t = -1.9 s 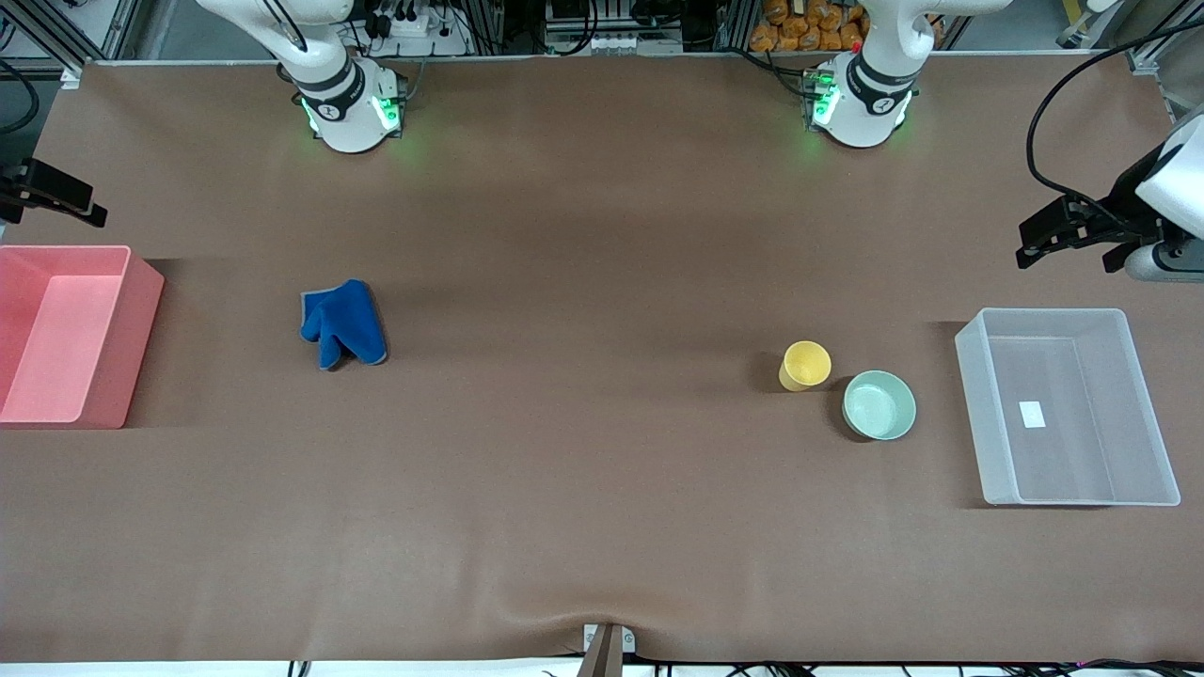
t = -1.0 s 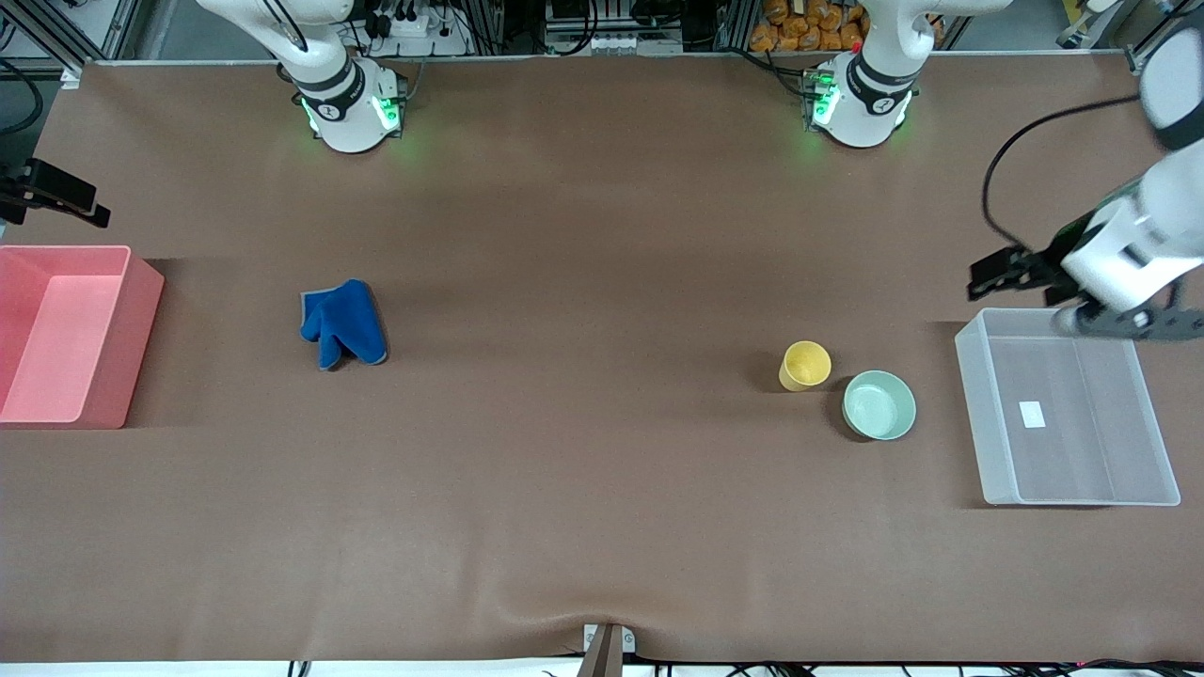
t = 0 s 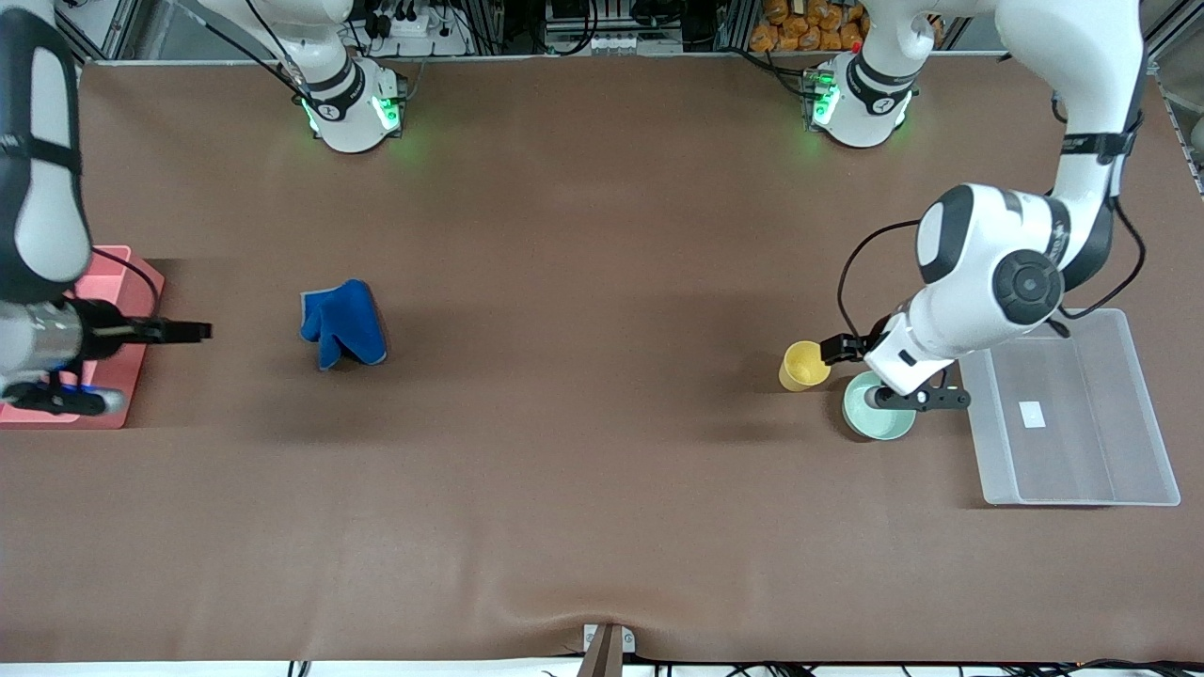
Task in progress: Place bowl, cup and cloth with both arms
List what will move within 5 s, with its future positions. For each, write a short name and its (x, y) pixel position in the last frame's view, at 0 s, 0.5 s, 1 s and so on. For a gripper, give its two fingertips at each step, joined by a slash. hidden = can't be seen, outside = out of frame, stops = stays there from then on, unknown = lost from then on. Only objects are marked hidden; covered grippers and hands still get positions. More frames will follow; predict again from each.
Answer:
blue cloth: (342, 323) (342, 323) (342, 323) (342, 323) (342, 323) (342, 323) (343, 323) (347, 323) (335, 333) (267, 333) (183, 318)
yellow cup: (805, 365) (805, 365) (805, 365) (878, 370) (969, 377) (1060, 383) (1045, 420) (1040, 432) (1040, 440) stops
robot's left gripper: (829, 359)/(884, 360) (813, 369)/(864, 367) (810, 362)/(833, 361) (824, 367)/(826, 367) (975, 364)/(976, 364) (1092, 382)/(1093, 382) (1072, 419)/(1074, 419) (1062, 432)/(1063, 432) (1055, 445)/(1081, 447) (1074, 434)/(1113, 437) (996, 433)/(1041, 429)
robot's right gripper: (154, 325)/(210, 329) (216, 334)/(262, 344) (271, 323)/(306, 343) (285, 307)/(313, 334) (294, 302)/(317, 333) (304, 304)/(324, 337) (321, 312)/(332, 331) (330, 322)/(330, 323) (311, 332)/(312, 332) (232, 315)/(232, 316) (120, 283)/(121, 283)

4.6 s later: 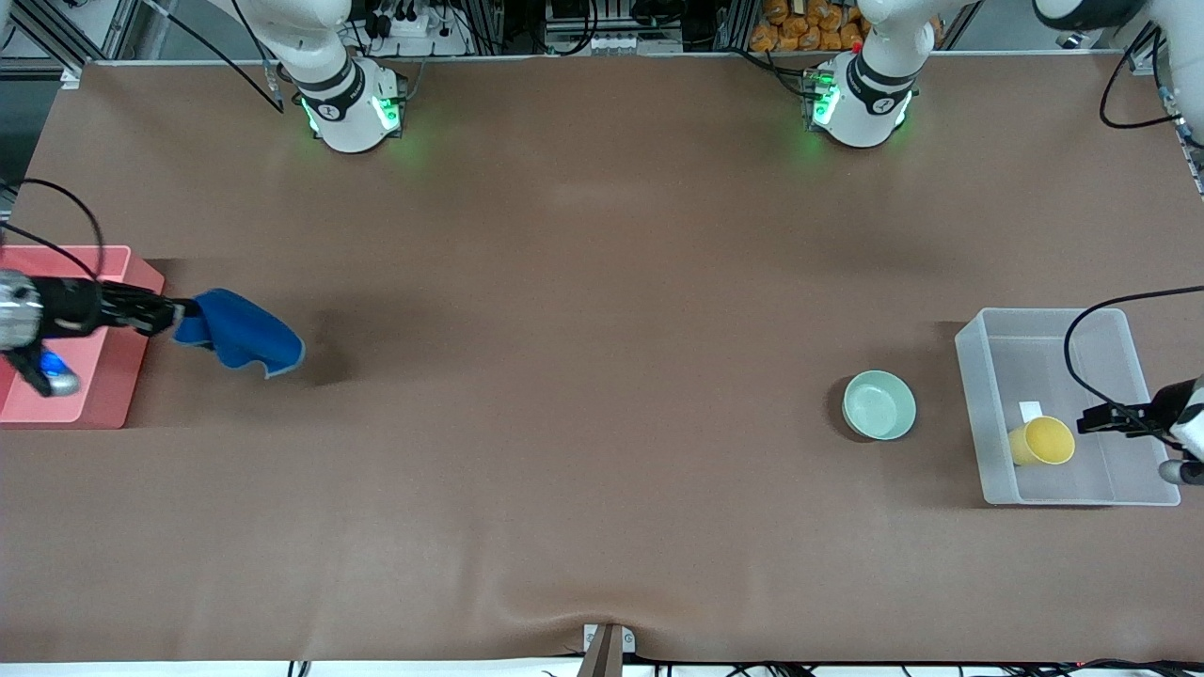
blue cloth: (241, 331) (160, 313) (80, 294) (47, 293) (42, 302) (36, 310) (41, 318) stops
mint green bowl: (879, 404) (879, 404) (879, 404) (905, 403) (947, 400) (988, 397) (1050, 365) (1052, 358) (1036, 368) stops
robot's left gripper: (1082, 428)/(1125, 431) (958, 430)/(1002, 425) (893, 428)/(931, 423) (890, 408)/(927, 406) (910, 416)/(913, 416) (1020, 396)/(1022, 396) (1096, 360)/(1098, 360) (1084, 364)/(1086, 365) (1065, 373)/(1066, 373) (1053, 378)/(1071, 381) (1069, 385)/(1126, 395)
robot's right gripper: (197, 304)/(198, 305) (102, 278)/(103, 278) (15, 264)/(16, 264) outside outside outside (3, 304)/(4, 303) outside/(19, 323) outside/(33, 329) (43, 300)/(125, 297) (66, 231)/(134, 241)

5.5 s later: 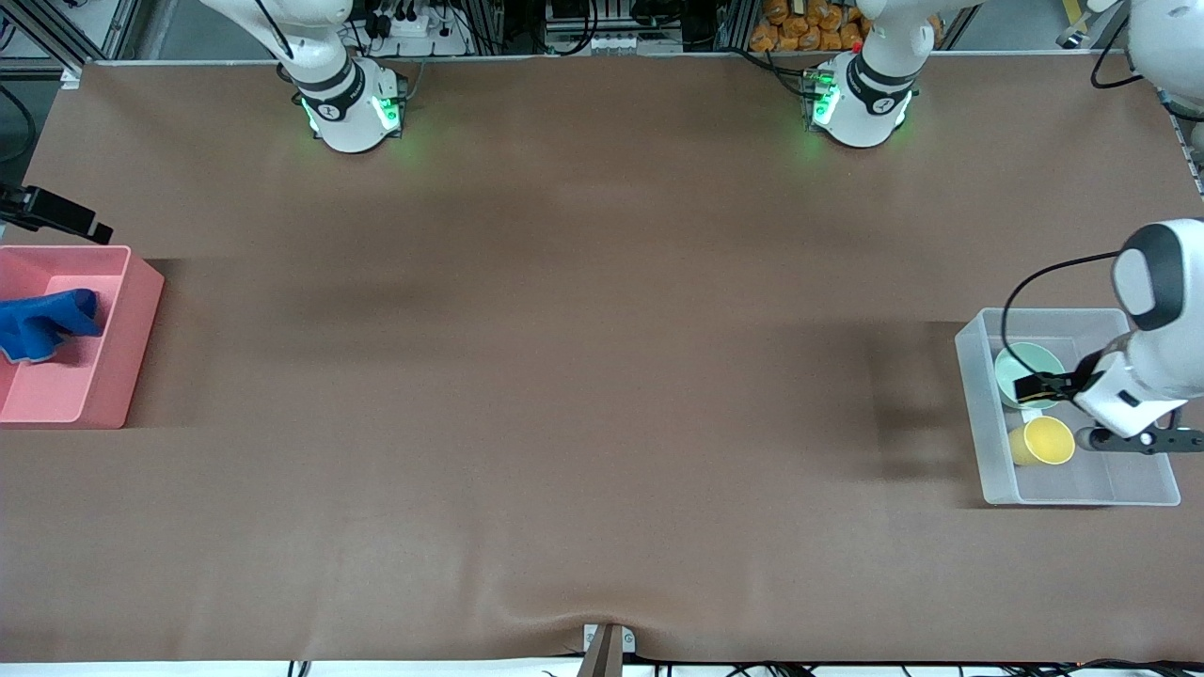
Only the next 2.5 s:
robot's left gripper: (1023, 397)/(1086, 398) (976, 401)/(1039, 394) (1037, 298)/(1107, 293) (1042, 267)/(1114, 264) (1052, 298)/(1127, 295) (1074, 295)/(1153, 292)

